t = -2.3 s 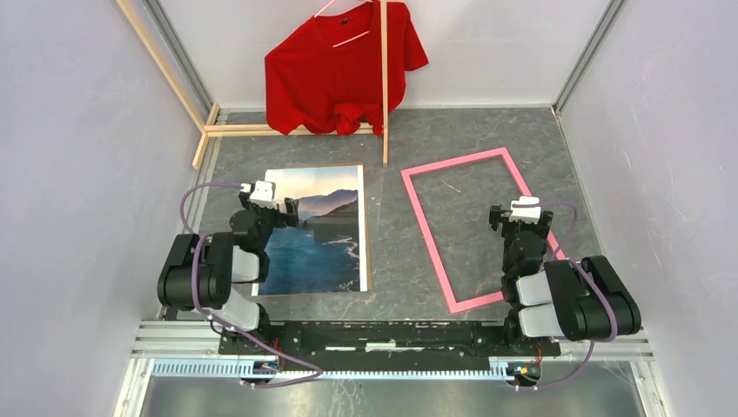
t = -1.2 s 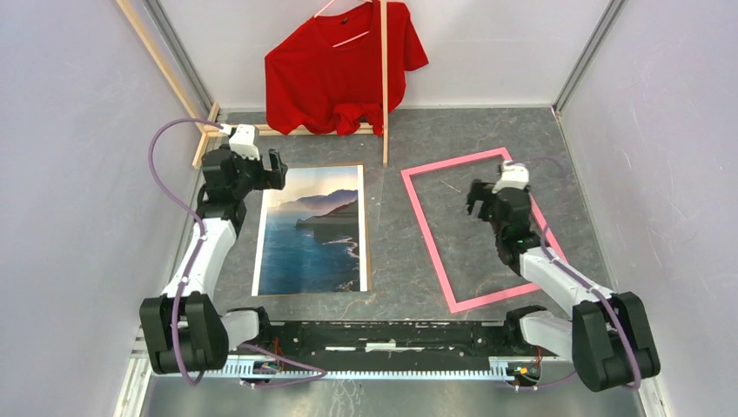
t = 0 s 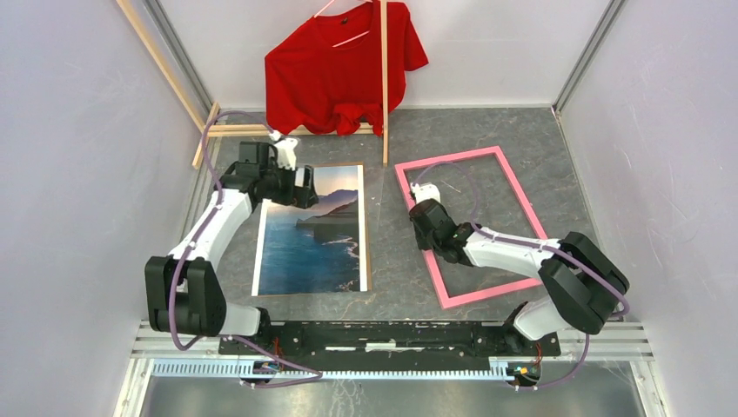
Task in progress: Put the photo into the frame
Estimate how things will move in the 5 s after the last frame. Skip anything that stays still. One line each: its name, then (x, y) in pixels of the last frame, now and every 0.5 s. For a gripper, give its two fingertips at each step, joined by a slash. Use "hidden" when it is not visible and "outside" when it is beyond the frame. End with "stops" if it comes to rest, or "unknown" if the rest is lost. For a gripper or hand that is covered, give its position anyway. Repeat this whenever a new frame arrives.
pink wooden picture frame: (474, 223) (446, 204) (417, 200) (406, 200) (419, 196) (434, 195) (450, 196) (445, 206) (444, 221) (444, 222) (451, 218)
robot's left gripper: (291, 194)/(317, 200) (312, 189)/(337, 198) (326, 179)/(351, 187) (350, 158)/(376, 169) (377, 136)/(405, 147) (384, 138)/(412, 149) (362, 172)/(388, 187) (353, 189)/(375, 209) (354, 190)/(374, 211) (356, 192)/(375, 214) (364, 196)/(383, 218)
robot's right gripper: (422, 234)/(423, 233) (396, 185)/(400, 185) (384, 173)/(387, 175) (389, 164)/(391, 168) (400, 150)/(412, 158) (432, 152)/(443, 153) (478, 160)/(487, 161) (492, 189)/(501, 190) (499, 223)/(507, 224) (499, 230)/(506, 230) (501, 225)/(522, 228)

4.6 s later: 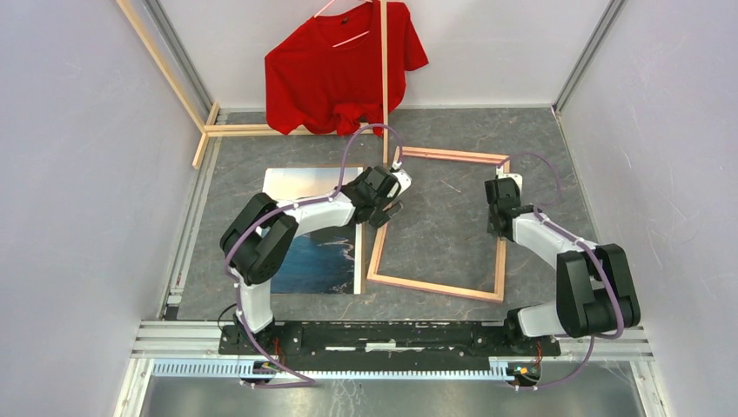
pink wooden picture frame: (444, 221) (453, 217) (455, 217) (455, 217) (466, 211) stops
robot's left gripper: (357, 193)/(377, 214) (365, 196)/(384, 219) (360, 197)/(379, 220) (275, 172)/(303, 184) (256, 185)/(285, 194) (244, 187)/(274, 196) (244, 193)/(273, 203) (212, 193)/(243, 198) (226, 210)/(254, 215) (232, 208)/(260, 214) (233, 206)/(260, 213)
robot's right gripper: (500, 229)/(507, 230) (497, 222)/(522, 225) (454, 189)/(482, 191) (388, 191)/(408, 189) (407, 209)/(414, 207) (409, 210)/(415, 208) (387, 206)/(416, 202) (371, 184)/(397, 184) (365, 207)/(387, 210) (360, 199)/(380, 204) (357, 195)/(372, 203)

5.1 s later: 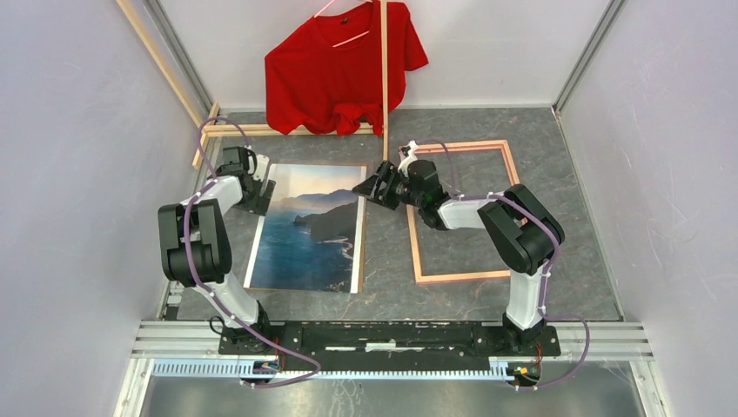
pink wooden picture frame: (467, 210) (467, 210) (467, 210) (467, 210) (467, 210) (467, 210) (469, 210) (456, 216) (445, 224) (439, 230) (440, 237)
clear glazing sheet: (309, 226) (307, 223) (319, 218) (447, 197) (509, 171) (514, 165) (510, 165) (502, 161) (487, 162) (476, 177) (470, 176)
robot's left gripper: (232, 205)/(260, 213) (233, 205)/(260, 213) (226, 206)/(254, 216) (299, 163)/(323, 182) (369, 185)/(390, 203) (393, 208)/(411, 224) (403, 211)/(422, 225) (391, 216)/(406, 230) (377, 217)/(390, 231) (371, 226)/(382, 238) (380, 250)/(388, 263)
robot's right gripper: (354, 190)/(367, 197) (340, 189)/(350, 197) (365, 182)/(365, 182) (479, 184)/(479, 184) (552, 152)/(552, 152) (558, 147)/(558, 147) (551, 146)/(551, 146) (541, 141)/(541, 141) (528, 141)/(528, 141) (518, 152)/(518, 152) (516, 156)/(516, 156)

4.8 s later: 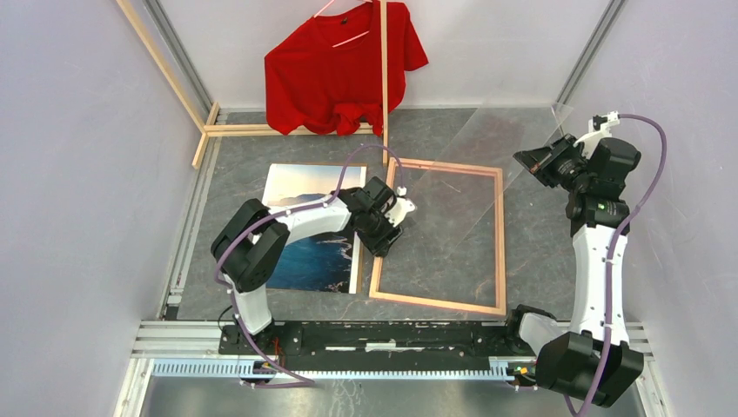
pink wooden picture frame: (442, 234) (436, 242) (430, 250) (430, 250) (430, 250) (421, 246) (414, 243) stops
coastal landscape photo: (309, 227) (308, 227) (304, 226) (292, 221) stops
brown backing board: (311, 228) (310, 227) (306, 226) (294, 221) stops
clear glazing sheet: (475, 177) (460, 174) (447, 171) (446, 172) (456, 158) (456, 156) (450, 160) (429, 196) (409, 236) (407, 248) (405, 253)
robot's left gripper: (377, 244)/(385, 256) (379, 256)/(388, 273) (359, 254)/(374, 274) (348, 233)/(366, 251) (361, 240)/(375, 254) (356, 228)/(367, 237) (347, 208)/(368, 224) (257, 143)/(287, 149) (260, 167)/(289, 174) (283, 202)/(307, 215) (304, 222)/(324, 242)
robot's right gripper: (517, 154)/(517, 154) (512, 158)/(512, 158) (481, 161)/(481, 161) (480, 160)/(480, 160) (492, 139)/(492, 139) (497, 136)/(497, 136) (489, 135)/(489, 135) (466, 146)/(466, 146) (444, 207)/(444, 207) (444, 226)/(444, 226) (439, 231)/(453, 241)

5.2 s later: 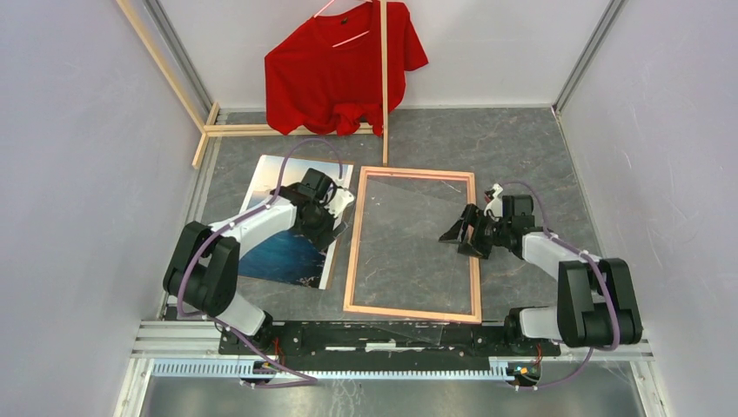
clear glazing sheet: (405, 255) (408, 256) (406, 256) (406, 256) (403, 251) (400, 242) (401, 245) (401, 246) (401, 243) (408, 235) (416, 236)
robot's left gripper: (304, 224)/(324, 246) (306, 224)/(325, 246) (305, 222)/(324, 244) (309, 220)/(328, 243) (314, 223)/(331, 246) (319, 224)/(335, 248) (319, 225)/(336, 249) (320, 225)/(336, 249) (320, 225)/(336, 249) (321, 213)/(339, 238) (319, 203)/(338, 227)
robot's right gripper: (441, 239)/(457, 249) (445, 256)/(467, 265) (440, 274)/(456, 282) (433, 275)/(444, 283) (431, 265)/(440, 273) (436, 243)/(440, 246) (433, 253)/(437, 257) (430, 258)/(434, 263) (427, 255)/(429, 258) (439, 224)/(439, 224) (460, 244)/(460, 244)

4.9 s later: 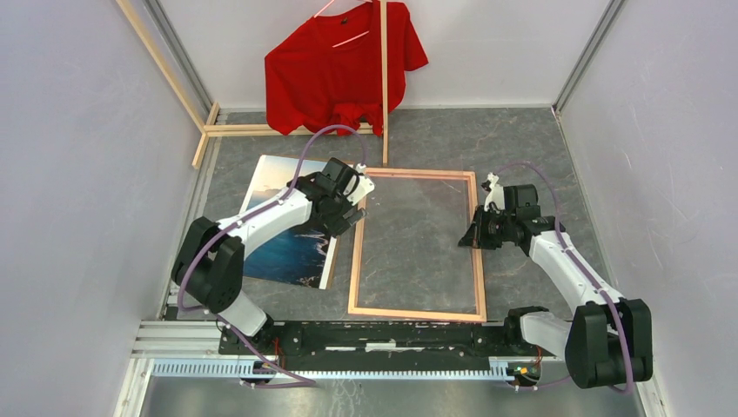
clear glazing sheet: (415, 236) (417, 236) (417, 236) (414, 235) (408, 229) (411, 234) (411, 237) (409, 238) (402, 237) stops
robot's right gripper: (459, 243)/(459, 243) (464, 241)/(464, 241) (463, 244)/(463, 244) (459, 242)/(459, 242) (453, 234)/(453, 234) (457, 241)/(457, 241) (462, 243)/(462, 243) (456, 243)/(456, 243) (447, 244)/(447, 244) stops

